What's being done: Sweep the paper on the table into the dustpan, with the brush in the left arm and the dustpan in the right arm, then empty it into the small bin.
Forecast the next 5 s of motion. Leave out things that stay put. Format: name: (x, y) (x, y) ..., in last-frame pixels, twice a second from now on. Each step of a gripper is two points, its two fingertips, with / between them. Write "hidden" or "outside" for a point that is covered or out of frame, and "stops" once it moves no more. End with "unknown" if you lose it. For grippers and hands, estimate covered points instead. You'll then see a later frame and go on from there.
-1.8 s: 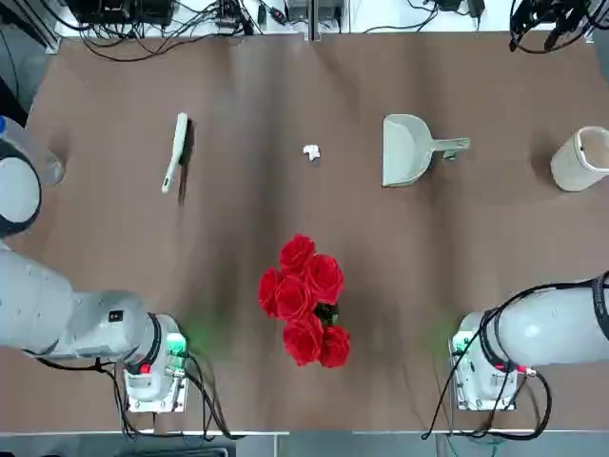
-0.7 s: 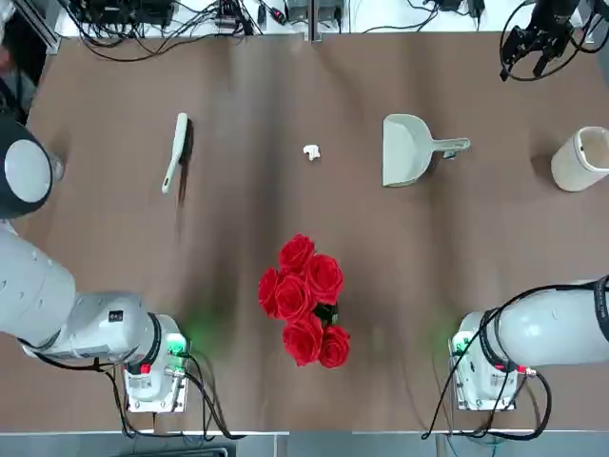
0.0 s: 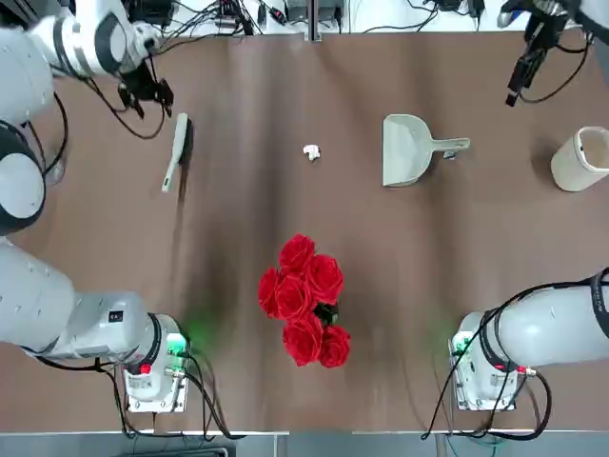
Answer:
pale green hand brush: (179, 149) (179, 149) (179, 149) (179, 149) (178, 146) (179, 132) (188, 107) (211, 97) (247, 106) (283, 134) (296, 155)
pale green dustpan: (413, 149) (413, 149) (413, 149) (413, 149) (413, 149) (413, 149) (412, 151) (407, 154) (397, 153) (383, 151) (373, 151)
left gripper: (142, 117)/(170, 115) (152, 152)/(177, 148) (159, 176)/(182, 171) (163, 180)/(181, 175) (166, 175)/(179, 173) (169, 160)/(179, 159) (179, 137)/(189, 136) (202, 127)/(212, 126) (236, 135)/(245, 135) (271, 161)/(280, 161) (283, 182)/(293, 182)
right gripper: (509, 105)/(525, 88) (489, 118)/(497, 99) (473, 132)/(476, 112) (465, 151)/(467, 131) (460, 157)/(461, 137) (455, 157)/(456, 140) (451, 155)/(452, 143) (446, 155)/(447, 144) (436, 154)/(437, 143) (421, 153)/(422, 142) (410, 155)/(411, 144)

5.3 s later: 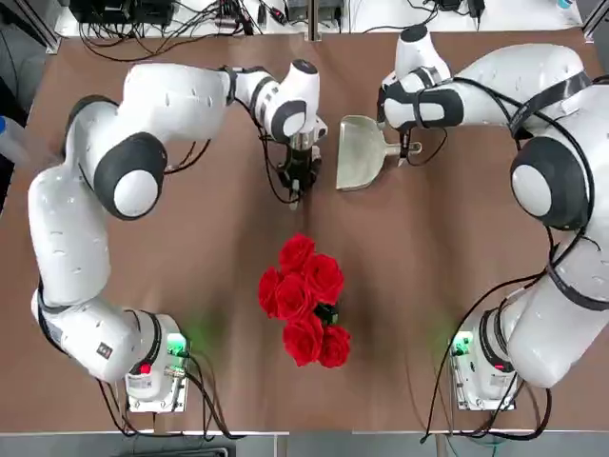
pale green hand brush: (304, 168) (315, 165) (325, 174) (335, 165) (327, 135) (287, 102) (225, 76) (174, 83) (173, 109) (181, 121) (183, 124)
pale green dustpan: (367, 151) (361, 149) (360, 149) (360, 149) (363, 145) (368, 142) (375, 134) (387, 120) (402, 108) (420, 93) (437, 86)
crumpled white paper: (314, 152) hidden hidden hidden (344, 154) (349, 150) (356, 142) (367, 128) (382, 113) (400, 94) (417, 84)
left gripper: (291, 194)/(302, 194) (301, 192)/(311, 193) (315, 198)/(325, 198) (325, 191)/(336, 191) (318, 162)/(329, 162) (278, 132)/(288, 132) (214, 109)/(225, 109) (161, 113)/(172, 114) (157, 135)/(167, 137) (164, 146)/(175, 148) (167, 150)/(177, 152)
right gripper: (403, 156)/(404, 146) (397, 156)/(398, 145) (396, 156)/(397, 145) (396, 156)/(397, 145) (398, 155)/(399, 144) (403, 155)/(405, 144) (411, 150)/(413, 138) (423, 138)/(425, 127) (434, 128)/(437, 117) (445, 117)/(450, 109) (458, 112)/(465, 104)

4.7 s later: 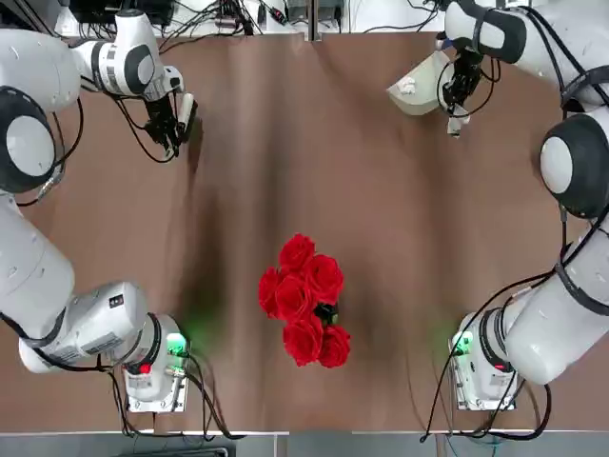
pale green hand brush: (183, 124) (184, 125) (183, 123) (183, 121) (183, 118) (185, 113) (187, 113) (187, 119) (187, 125) (187, 131) (187, 137)
pale green dustpan: (427, 88) (443, 85) (469, 80) (494, 76) (520, 72) (550, 74) (561, 74) (560, 75) (558, 76) (556, 76) (553, 100)
crumpled white paper: (407, 86) (423, 83) hidden hidden hidden hidden hidden hidden hidden hidden hidden
left gripper: (167, 149)/(177, 151) (167, 150)/(177, 152) (166, 148)/(177, 151) (166, 146)/(176, 149) (166, 145)/(176, 147) (168, 141)/(179, 144) (169, 141)/(180, 144) (169, 147)/(180, 149) (169, 152)/(179, 155) (168, 158)/(179, 161) (169, 163)/(180, 165)
right gripper: (449, 112)/(456, 105) (464, 111)/(471, 104) (481, 105)/(489, 101) (497, 98)/(506, 98) (511, 93)/(521, 96) (517, 89)/(526, 97) (516, 76)/(522, 89) (514, 74)/(520, 88) (513, 72)/(517, 86) (512, 70)/(515, 84) (509, 88)/(511, 102)

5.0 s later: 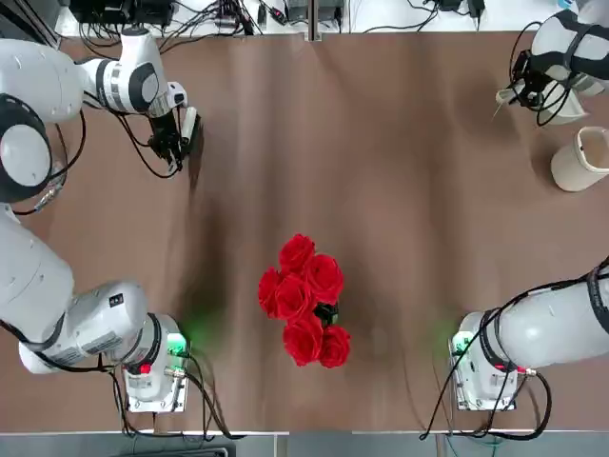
pale green dustpan: (553, 100) (571, 120) (575, 129) (577, 139) (579, 146) (580, 153) (582, 158) (588, 165) (589, 165) (592, 164) (597, 166)
left gripper: (169, 163)/(180, 165) (170, 166)/(181, 168) (170, 167)/(181, 169) (171, 167)/(182, 169) (169, 168)/(185, 168) (167, 169)/(187, 168) (147, 116)/(175, 115) (116, 73)/(148, 69) (104, 49)/(138, 45) (97, 34)/(131, 30) outside
right gripper: (509, 88)/(511, 102) (529, 98)/(531, 113) (533, 101)/(533, 117) (539, 108)/(538, 124) (542, 113)/(541, 129) (545, 119)/(544, 135) (549, 122)/(547, 139) (559, 127)/(556, 144) (561, 127)/(558, 144) (567, 126)/(563, 143) (575, 128)/(571, 146)

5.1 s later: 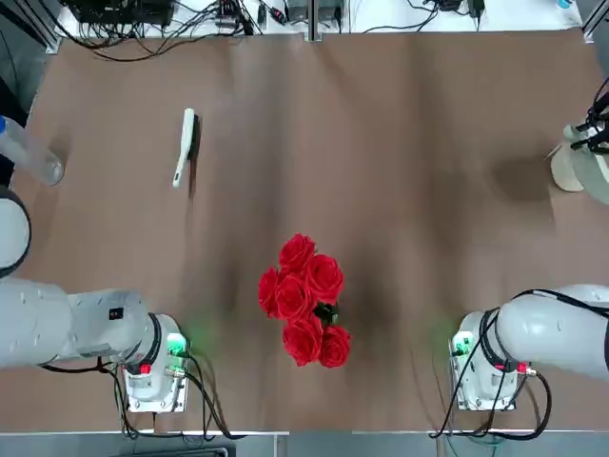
right gripper: (577, 129)/(572, 147) (577, 132)/(573, 150) (581, 134)/(578, 152) (582, 133)/(579, 152) (587, 136)/(582, 154) (591, 139)/(585, 157) (596, 141)/(590, 159) (601, 146)/(594, 164) (596, 145)/(589, 164) (601, 144)/(593, 163) (606, 147)/(599, 165)

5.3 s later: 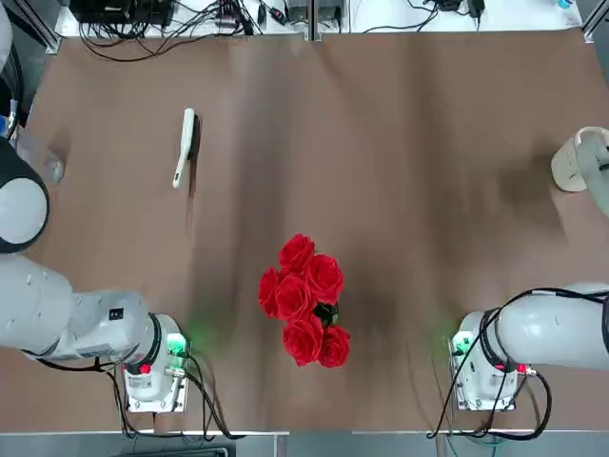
pale green dustpan: (603, 174) (604, 173) (605, 169) (606, 166) (606, 165) (606, 163) (607, 158) stops

